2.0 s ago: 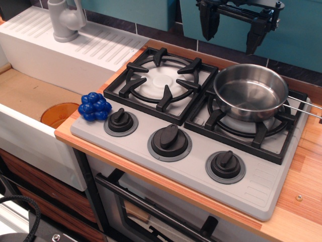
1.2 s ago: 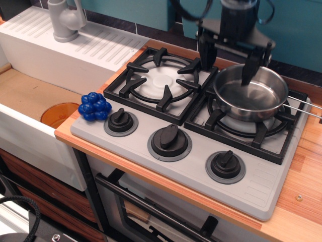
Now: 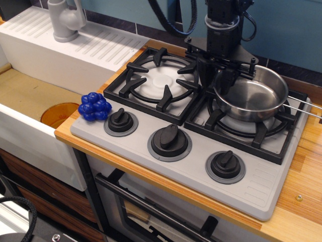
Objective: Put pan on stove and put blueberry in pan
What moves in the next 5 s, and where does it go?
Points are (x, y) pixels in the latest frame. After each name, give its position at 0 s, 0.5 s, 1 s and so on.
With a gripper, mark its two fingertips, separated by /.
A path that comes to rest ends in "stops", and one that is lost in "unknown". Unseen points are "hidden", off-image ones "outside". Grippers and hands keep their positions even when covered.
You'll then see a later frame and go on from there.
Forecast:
steel pan with wire handle: (252, 93) (249, 92) (244, 66) (222, 43) (200, 20) (184, 25) (171, 47) (159, 63) (155, 69) stops
black robot gripper: (205, 87)/(223, 95) (209, 84)/(217, 87) (205, 53)/(212, 56) outside outside outside (139, 40)/(145, 43) (128, 55)/(134, 58) (116, 49)/(136, 58) (122, 33)/(149, 45) (121, 28)/(149, 41)

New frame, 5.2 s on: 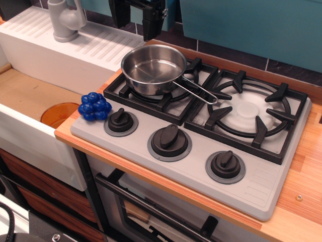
blue toy blueberry cluster: (95, 107) (95, 107) (95, 107) (94, 107) (94, 107) (94, 107) (93, 106) (88, 101) (88, 78) (101, 35) (136, 32)
black robot gripper: (119, 28)/(147, 41) (101, 44)/(130, 61) (81, 67)/(111, 86) (74, 82)/(103, 101) (75, 92)/(102, 108) (77, 101)/(102, 116) (77, 106)/(101, 120) (72, 102)/(97, 116) (71, 78)/(99, 92) (83, 35)/(112, 50) (118, 34)/(148, 46)

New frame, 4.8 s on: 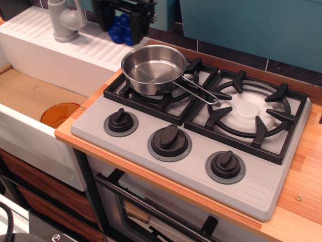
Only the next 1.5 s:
blue toy blueberry cluster: (124, 30) (150, 41) (156, 63) (156, 68)
black robot gripper: (106, 31)/(135, 44) (133, 38)/(162, 50) (135, 41)/(167, 54) (129, 41)/(162, 55)

